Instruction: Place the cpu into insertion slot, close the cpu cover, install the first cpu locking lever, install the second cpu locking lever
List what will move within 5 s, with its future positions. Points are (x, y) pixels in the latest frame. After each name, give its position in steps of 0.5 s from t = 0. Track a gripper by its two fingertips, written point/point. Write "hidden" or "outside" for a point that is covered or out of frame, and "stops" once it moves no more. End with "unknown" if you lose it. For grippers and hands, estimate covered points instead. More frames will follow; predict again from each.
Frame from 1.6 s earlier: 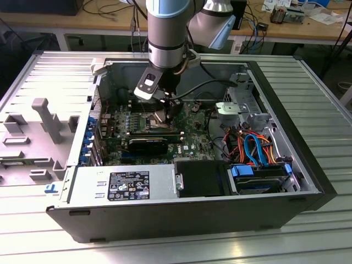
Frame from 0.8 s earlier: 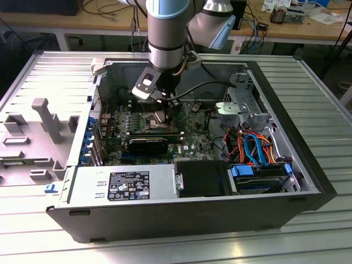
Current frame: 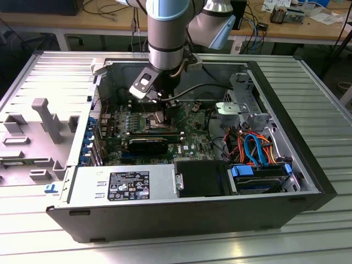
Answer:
gripper: (167, 122)/(161, 111) (166, 122)/(162, 112) (165, 123)/(162, 112) (164, 124)/(162, 113) (163, 124)/(161, 113) (162, 124)/(161, 113) (160, 124)/(160, 113) stops

